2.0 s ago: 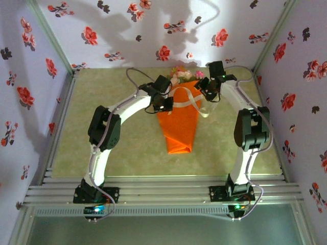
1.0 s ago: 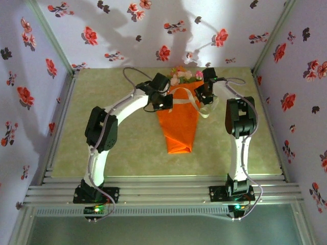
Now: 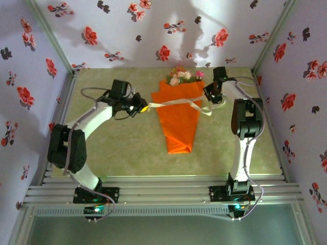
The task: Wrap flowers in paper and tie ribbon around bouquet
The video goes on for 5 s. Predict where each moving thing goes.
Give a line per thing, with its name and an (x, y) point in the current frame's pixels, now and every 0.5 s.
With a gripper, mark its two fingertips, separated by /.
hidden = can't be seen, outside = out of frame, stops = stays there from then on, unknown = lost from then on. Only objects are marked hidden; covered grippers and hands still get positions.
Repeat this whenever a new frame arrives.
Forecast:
cream ribbon: (188, 104) (184, 106) (181, 107) (181, 107) (179, 108) (177, 108) (177, 108) (178, 108) stops
robot's left gripper: (148, 106)/(148, 106) (123, 115)/(124, 113) (136, 120)/(138, 110) (155, 116)/(155, 110) (137, 107)/(137, 107) (138, 115)/(136, 109) (152, 113)/(151, 103) (158, 110)/(158, 106) (161, 107)/(161, 107) stops
robot's right gripper: (207, 98)/(207, 98) (215, 100)/(215, 100) (213, 103)/(213, 103) (213, 102)/(213, 102) (219, 104)/(219, 104) (217, 105)/(217, 106) (217, 106)/(217, 106) (216, 105)/(216, 105) (216, 104)/(216, 105) (204, 102)/(206, 111) (203, 101)/(203, 107)

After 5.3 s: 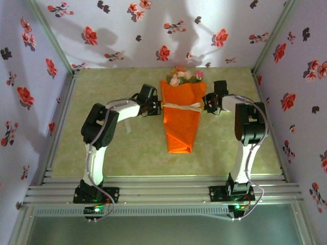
bouquet in orange paper: (182, 108) (179, 109) (177, 110) (173, 111) (166, 113) (164, 114) (167, 115) (167, 115) (167, 113) (166, 111) (166, 110)
cream ribbon: (181, 108) (178, 109) (175, 109) (172, 110) (167, 112) (166, 113) (168, 114) (169, 113) (169, 112) stops
robot's left gripper: (162, 106)/(162, 106) (161, 105)/(161, 105) (138, 104)/(138, 104) (127, 106)/(127, 106) (114, 109)/(114, 109) (111, 116)/(107, 110) (130, 107)/(128, 96) (153, 115)/(153, 105) (153, 109)/(153, 109) (147, 107)/(147, 107) (144, 106)/(144, 106)
robot's right gripper: (203, 102)/(203, 106) (205, 104)/(205, 104) (225, 107)/(225, 108) (230, 109)/(230, 109) (233, 110)/(233, 110) (236, 109)/(236, 112) (216, 99)/(218, 109) (186, 107)/(185, 117) (185, 108)/(185, 108) (191, 108)/(191, 108) (192, 106)/(192, 106)

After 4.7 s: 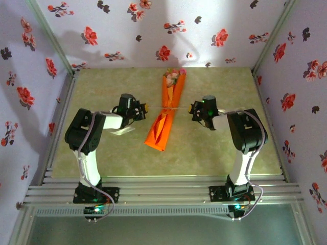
bouquet in orange paper: (166, 110) (166, 110) (166, 111) (167, 112) (168, 111) (173, 112) (177, 113) stops
cream ribbon: (169, 110) (169, 110) (170, 111) (171, 111) (172, 111) (173, 112) (175, 113) (175, 113) (176, 113) (183, 111) (187, 110)
robot's left gripper: (146, 106)/(146, 106) (144, 106)/(144, 106) (143, 107)/(143, 107) (142, 107)/(142, 107) (143, 108)/(143, 108) (137, 113)/(136, 105) (147, 117)/(148, 108) (144, 119)/(145, 111) (146, 115)/(146, 115) (157, 98)/(157, 98) (179, 95)/(179, 95)
robot's right gripper: (191, 107)/(191, 107) (193, 106)/(193, 106) (195, 108)/(195, 108) (197, 109)/(197, 109) (198, 110)/(197, 110) (197, 108)/(197, 114) (199, 110)/(201, 118) (205, 107)/(208, 116) (207, 109)/(210, 117) (223, 105)/(227, 113) (235, 107)/(241, 114)

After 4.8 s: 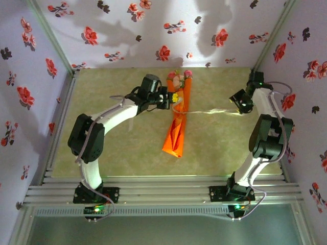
cream ribbon: (187, 110) (188, 110) (188, 111) (188, 111) (187, 110) (185, 106) (178, 99) (165, 104) stops
robot's left gripper: (176, 97)/(176, 97) (179, 97)/(179, 97) (179, 97)/(179, 97) (179, 96)/(179, 96) (178, 95)/(178, 95) (180, 95)/(180, 95) (177, 111)/(177, 111) (182, 115)/(182, 115) (184, 118)/(184, 118) (182, 116)/(182, 116) (171, 97)/(171, 97)
robot's right gripper: (232, 102)/(237, 109) (236, 112)/(243, 118) (235, 113)/(241, 119) (238, 116)/(238, 116) (234, 115)/(235, 116) (212, 75)/(212, 75) (161, 64)/(161, 64) (139, 88)/(139, 88) (136, 108)/(141, 108) (144, 96)/(154, 96) (176, 100)/(184, 102)

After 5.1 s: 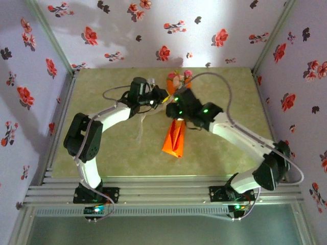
cream ribbon: (166, 106) (167, 106) (167, 105) (167, 105) (166, 106) (165, 107) (165, 106) (169, 106) (175, 107) (183, 108) (184, 110)
robot's left gripper: (169, 95)/(169, 95) (162, 95)/(162, 95) (160, 92)/(160, 92) (161, 90)/(161, 90) (161, 92)/(161, 92) (161, 91)/(161, 91) (168, 92)/(168, 92) (170, 94)/(170, 94) (169, 95)/(169, 95) (169, 95)/(169, 95) (167, 98)/(167, 98)
robot's right gripper: (169, 109)/(177, 110) (140, 133)/(148, 132) (140, 130)/(143, 129) (142, 129)/(142, 129) (144, 129)/(144, 129) (156, 100)/(156, 100) (155, 93)/(155, 93) (151, 97)/(152, 97) (202, 86)/(202, 86) (226, 92)/(226, 93) (232, 110)/(235, 116)

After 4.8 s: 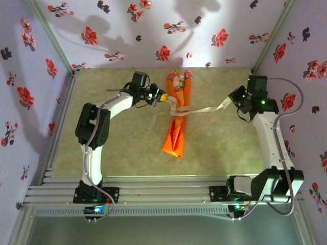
cream ribbon: (185, 108) (183, 111) (182, 113) stops
robot's left gripper: (167, 96)/(167, 96) (167, 101)/(167, 101) (165, 99)/(165, 99) (165, 99)/(165, 99) (165, 99)/(165, 99) (165, 98)/(165, 98) (162, 100)/(162, 100) (157, 108)/(157, 108) (150, 118)/(151, 111) (152, 106)/(152, 98) (172, 111)/(173, 103)
robot's right gripper: (234, 97)/(234, 97) (219, 122)/(225, 130) (187, 116)/(188, 123) (184, 110)/(184, 115) (183, 111)/(184, 116) (183, 112)/(183, 112) (188, 106)/(188, 107) (192, 110)/(192, 110) (191, 110)/(192, 110) (191, 109)/(191, 109) (191, 112)/(191, 112)

